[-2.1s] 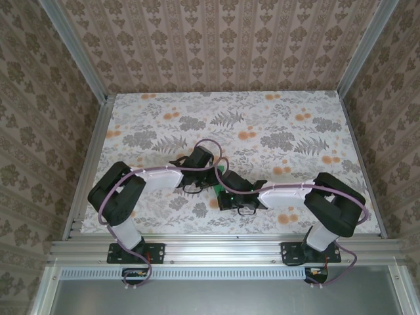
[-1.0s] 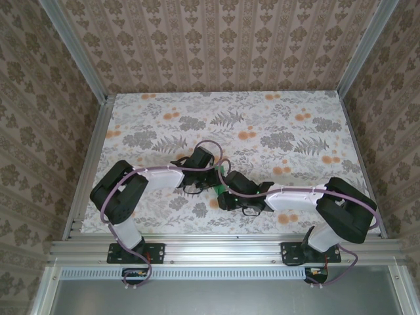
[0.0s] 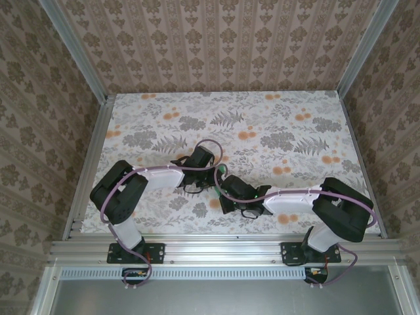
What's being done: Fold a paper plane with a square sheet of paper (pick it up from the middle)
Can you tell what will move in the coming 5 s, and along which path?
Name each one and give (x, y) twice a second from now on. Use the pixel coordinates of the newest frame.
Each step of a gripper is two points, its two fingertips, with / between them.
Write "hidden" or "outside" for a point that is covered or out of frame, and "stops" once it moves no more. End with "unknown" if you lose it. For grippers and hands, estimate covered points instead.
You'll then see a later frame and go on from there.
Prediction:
robot's right gripper: (223, 200)/(223, 200) (223, 200)/(223, 200) (221, 197)/(229, 197) (221, 198)/(228, 198) (224, 198)/(226, 198) (223, 197)/(225, 197) (222, 197)/(226, 197) (220, 196)/(221, 196) (218, 200)/(219, 200) (221, 203)/(222, 203) (226, 210)/(227, 211)

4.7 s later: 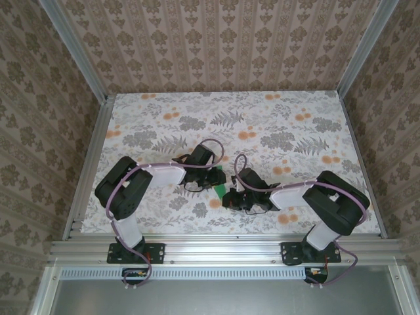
robot's left gripper: (219, 183)/(224, 181) (218, 183)/(223, 181) (218, 183)/(224, 181) (218, 182)/(224, 180) (213, 170)/(220, 169) (213, 178)/(219, 177) (212, 177)/(217, 175) (210, 175)/(215, 173) (204, 167)/(209, 165) (199, 157)/(205, 155) (215, 175)/(220, 174)
robot's right gripper: (222, 205)/(222, 205) (229, 213)/(229, 213) (221, 196)/(222, 196) (222, 199)/(222, 199) stops

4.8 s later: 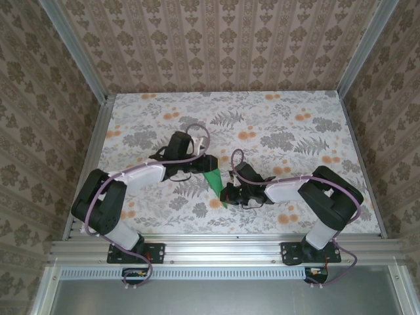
robot's left gripper: (214, 165)/(218, 164) (216, 178)/(221, 177) (216, 178)/(221, 177) (216, 179)/(220, 178) (216, 179)/(220, 178) (216, 179)/(220, 178) (216, 178)/(221, 177) (216, 166)/(222, 165) (219, 181)/(224, 180) (215, 175)/(221, 174) (205, 165)/(211, 163)
robot's right gripper: (220, 200)/(221, 200) (221, 199)/(222, 199) (216, 194)/(217, 195) (220, 201)/(221, 202) (228, 210)/(229, 211) (228, 205)/(229, 206) (219, 202)/(220, 202) stops

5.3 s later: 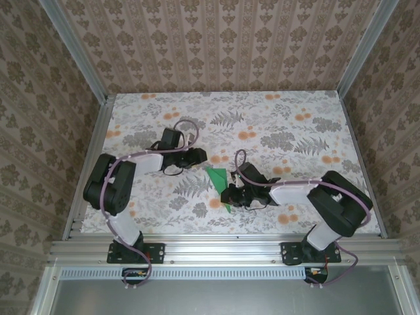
robot's left gripper: (201, 161)/(207, 159) (204, 176)/(218, 172) (208, 181)/(225, 178) (209, 185)/(215, 184) (209, 183)/(209, 183) (205, 183)/(205, 183) stops
robot's right gripper: (220, 201)/(222, 202) (237, 180)/(244, 183) (240, 190)/(247, 192) (238, 192)/(246, 195) (229, 187)/(236, 190) (216, 190)/(224, 193) (214, 191)/(224, 194) (215, 190)/(226, 192) (211, 192)/(219, 194) (211, 195)/(215, 195) (217, 193)/(218, 193)

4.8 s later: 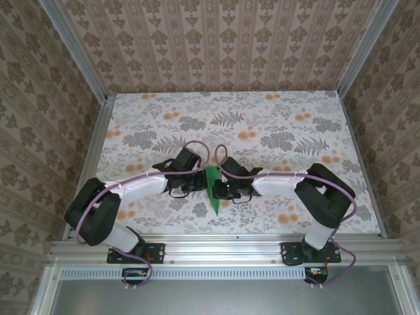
green folded paper: (213, 188) (225, 176) (234, 166) stops
robot's left gripper: (205, 185)/(205, 185) (193, 178)/(202, 176) (174, 183)/(186, 179) (171, 186)/(182, 182) (170, 187)/(182, 182) (165, 181)/(181, 177) (128, 173)/(150, 163) (109, 169)/(132, 160) (118, 158)/(141, 154) (123, 152)/(146, 150) (123, 149)/(146, 148)
robot's right gripper: (214, 195)/(215, 195) (229, 176)/(229, 176) (235, 173)/(237, 172) (235, 176)/(239, 176) (235, 176)/(238, 176) (234, 159)/(246, 158) (280, 152)/(305, 156) (286, 154)/(310, 157) (283, 148)/(305, 149) stops

